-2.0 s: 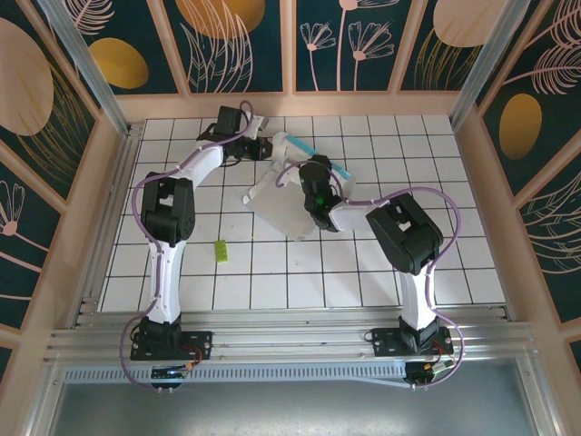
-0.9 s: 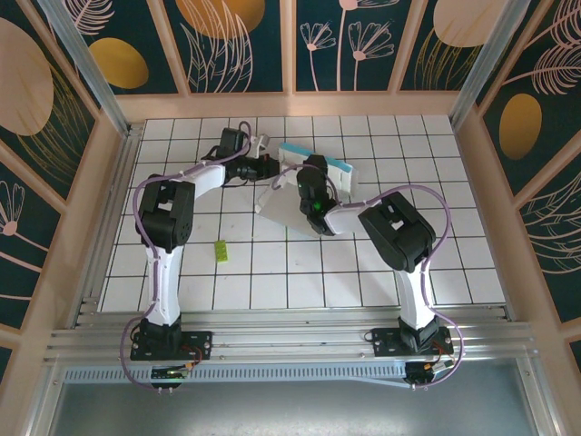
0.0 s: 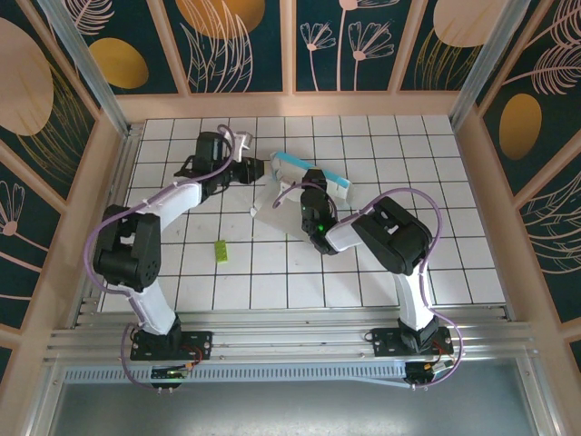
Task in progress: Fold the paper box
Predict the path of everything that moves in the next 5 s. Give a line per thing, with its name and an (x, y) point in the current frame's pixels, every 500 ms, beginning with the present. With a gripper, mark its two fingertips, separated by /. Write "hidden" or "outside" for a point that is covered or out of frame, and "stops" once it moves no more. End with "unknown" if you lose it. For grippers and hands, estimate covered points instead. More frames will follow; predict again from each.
robot's left gripper: (261, 166)/(265, 167) (258, 165)/(265, 172) (264, 158)/(271, 167) (274, 157)/(278, 163) (279, 159)/(282, 163) (283, 158)/(283, 158) (286, 159)/(286, 159) (288, 160)/(288, 160) stops
robot's right gripper: (316, 169)/(316, 168) (315, 168)/(316, 168) (315, 168)/(315, 167) (315, 167)/(315, 166) (314, 166)/(314, 165) (300, 181)/(306, 166) (320, 118)/(346, 108) (318, 159)/(332, 165) (313, 168)/(323, 173) (311, 170)/(320, 174) (307, 173)/(317, 176)

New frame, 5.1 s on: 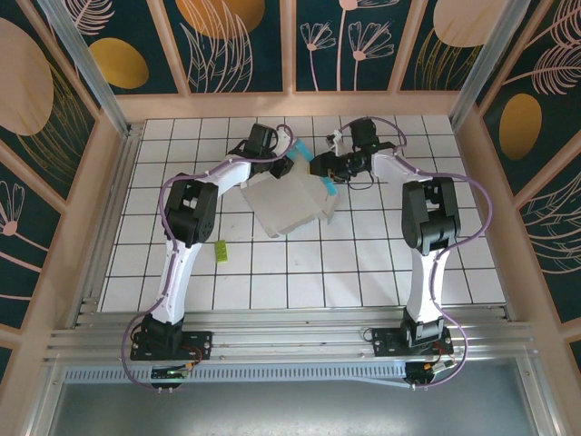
blue and white paper box: (290, 190) (289, 190) (289, 190) (289, 189) (290, 188) (286, 197) (299, 205) (300, 204) (308, 192) (316, 181) (310, 187)
robot's left gripper: (284, 160)/(289, 164) (282, 157)/(289, 163) (282, 140)/(291, 148) (285, 148)/(290, 153) (284, 155)/(289, 160) (256, 150)/(270, 154) (245, 158)/(261, 157) (242, 144)/(259, 142) (228, 138)/(248, 135) (218, 129)/(239, 125) (222, 137)/(243, 132)
robot's right gripper: (308, 172)/(317, 176) (307, 171)/(316, 173) (305, 171)/(313, 173) (305, 172)/(314, 173) (306, 169)/(314, 169) (303, 170)/(311, 163) (302, 176)/(320, 165) (316, 200)/(328, 197) (325, 188)/(325, 188) (332, 129)/(332, 127) (320, 154)/(320, 149)

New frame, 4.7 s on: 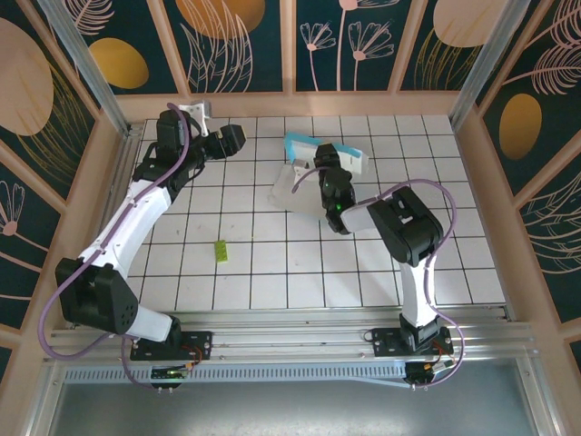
blue and white paper box: (319, 177) (306, 192) (305, 193) (305, 193) (305, 193) (305, 193) (305, 193) (304, 195) (304, 197) stops
robot's left gripper: (219, 136)/(240, 131) (227, 141)/(248, 135) (236, 145)/(255, 139) (270, 126)/(287, 122) (274, 146)/(290, 141) (278, 151)/(290, 147) (280, 150)/(289, 147) (282, 155)/(289, 152) (278, 171)/(286, 167) (265, 143)/(278, 139) (277, 160)/(282, 157)
robot's right gripper: (326, 144)/(326, 142) (319, 164)/(318, 157) (305, 170)/(313, 155) (346, 128)/(367, 138) (345, 167)/(355, 181) (346, 161)/(356, 174) (343, 160)/(352, 173) (337, 164)/(344, 173) (337, 169)/(342, 174) (334, 173)/(340, 177) (333, 175)/(340, 179)

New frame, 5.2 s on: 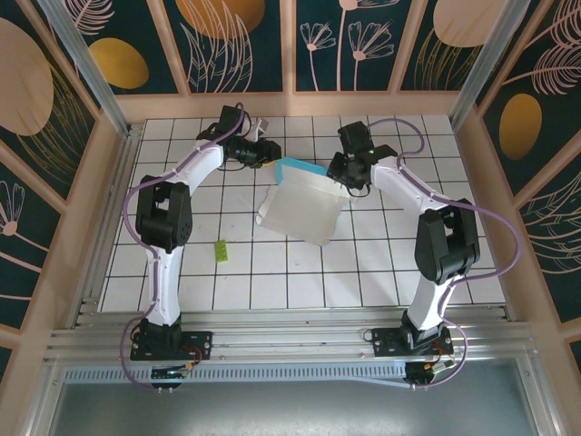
robot's right gripper: (333, 174)/(341, 178) (335, 173)/(347, 179) (345, 203)/(357, 212) (340, 196)/(351, 206) (342, 196)/(352, 206) (341, 194)/(349, 200) (338, 189)/(343, 194) (332, 189)/(339, 194) (337, 184)/(358, 192) (355, 190)/(374, 190) (355, 179)/(359, 179)

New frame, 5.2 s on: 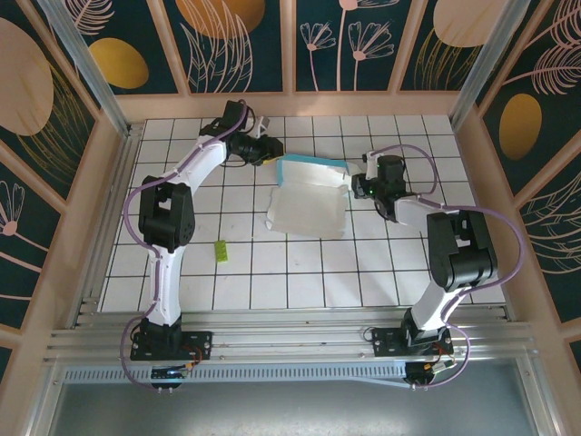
blue and white paper box: (310, 196) (313, 178) (313, 178) (313, 177) (312, 177) (311, 177) (310, 177) (305, 177) (304, 176) (302, 177) (299, 179)
robot's left gripper: (276, 158)/(283, 154) (263, 153)/(279, 148) (312, 185)/(312, 185) (317, 214)/(317, 214) (319, 214)/(319, 214) (319, 214)/(319, 214) (321, 211)/(321, 211) (327, 195)/(327, 195) (323, 209)/(323, 209) stops
robot's right gripper: (355, 179)/(358, 179) (362, 180)/(364, 179) (362, 180)/(363, 180) (360, 181)/(362, 181) (351, 180)/(354, 181) (349, 179)/(351, 180) (348, 181)/(349, 181) (347, 181)/(348, 182) (347, 182)/(348, 182) (342, 180)/(343, 180) (334, 180)/(335, 181)

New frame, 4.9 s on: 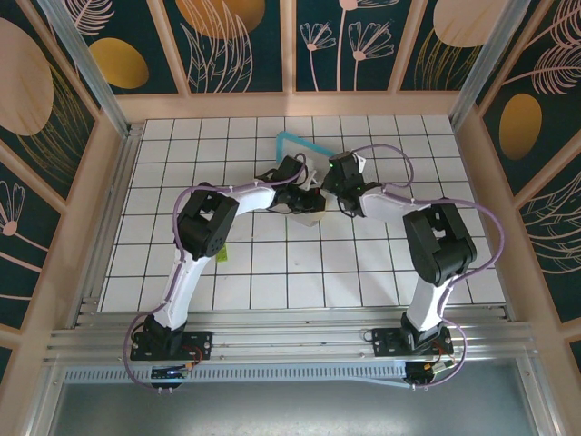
blue and white paper box: (300, 179) (299, 181) (297, 183) (295, 189) (295, 189) (300, 192) stops
robot's left gripper: (325, 209)/(325, 209) (317, 205)/(321, 204) (261, 140)/(272, 134) (265, 151)/(279, 144) (268, 154)/(276, 149) (272, 157)/(280, 152) stops
robot's right gripper: (334, 180)/(335, 180) (336, 183)/(336, 183) (335, 182)/(336, 183) (332, 183)/(333, 183) (327, 182)/(330, 183) (315, 185)/(325, 188) (319, 186)/(335, 188) (343, 182)/(357, 178) (333, 184)/(344, 178) (328, 185)/(340, 178) (340, 196)/(355, 180)

